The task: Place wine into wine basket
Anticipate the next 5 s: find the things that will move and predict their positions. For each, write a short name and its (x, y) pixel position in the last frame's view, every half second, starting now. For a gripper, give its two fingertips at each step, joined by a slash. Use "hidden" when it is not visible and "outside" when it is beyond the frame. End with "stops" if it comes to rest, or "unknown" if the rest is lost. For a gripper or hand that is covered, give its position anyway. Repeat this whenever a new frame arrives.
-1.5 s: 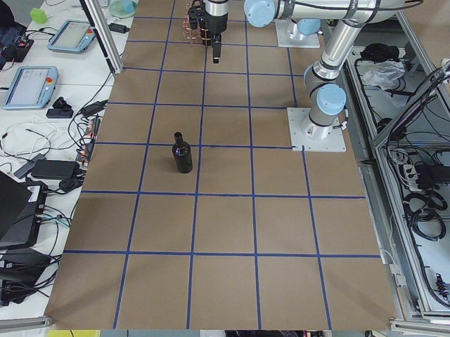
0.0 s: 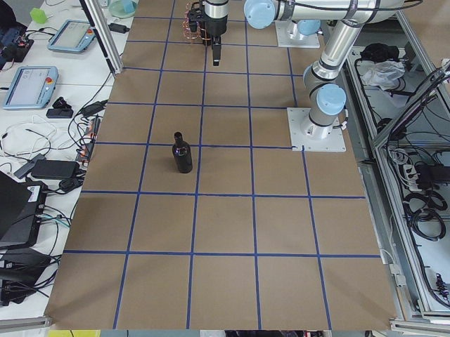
dark wine bottle: (182, 154) (182, 154) (182, 154) (182, 154) (182, 154) (182, 154) (182, 155) (182, 155) (183, 147) (195, 114) (208, 85)
robot's left gripper: (216, 66)/(215, 52) (213, 79)/(213, 63) (199, 108)/(201, 91) (183, 130)/(187, 112) (175, 144)/(180, 126) (175, 149)/(179, 133) (176, 148)/(179, 135) (178, 146)/(179, 139) (179, 138)/(181, 131) (185, 100)/(186, 94) (206, 70)/(208, 65)

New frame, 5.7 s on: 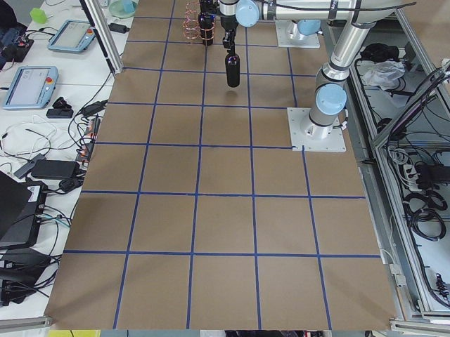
robot's left gripper: (230, 54)/(232, 50) (233, 59)/(234, 55) (234, 59)/(236, 54) (234, 59)/(236, 55) (231, 56)/(234, 48) (216, 53)/(218, 42) (203, 73)/(203, 60) (203, 86)/(201, 72) (205, 88)/(203, 74) stops
robot's right gripper: outside outside outside outside outside outside outside outside (234, 18)/(237, 8) (240, 43)/(242, 31) (243, 54)/(245, 42)

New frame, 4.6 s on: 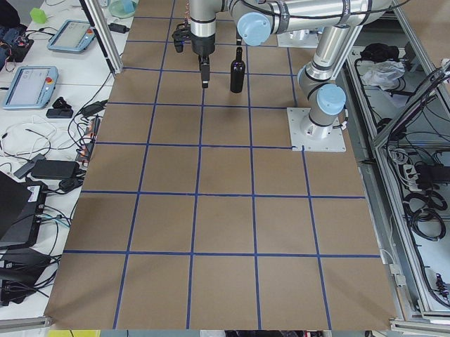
dark wine bottle: (237, 72) (237, 72) (237, 72) (237, 72) (237, 72) (237, 72) (234, 45) (230, 17) (228, 0) hidden hidden
robot's left gripper: (205, 88)/(204, 74) (206, 89)/(204, 75) (206, 89)/(204, 75) (206, 89)/(205, 75) (207, 89)/(205, 75) (206, 86)/(205, 71) (209, 79)/(209, 65) (212, 72)/(212, 58) (213, 68)/(213, 53) stops
robot's right gripper: (240, 45)/(243, 33) (242, 56)/(244, 44) (238, 62)/(240, 50) (240, 61)/(241, 50) (240, 60)/(242, 53) (240, 59)/(241, 55) (238, 38)/(239, 34) outside outside outside outside

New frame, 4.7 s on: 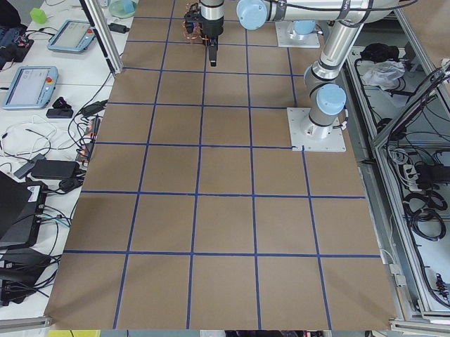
robot's right gripper: outside outside outside outside outside outside outside outside outside (207, 1)/outside outside

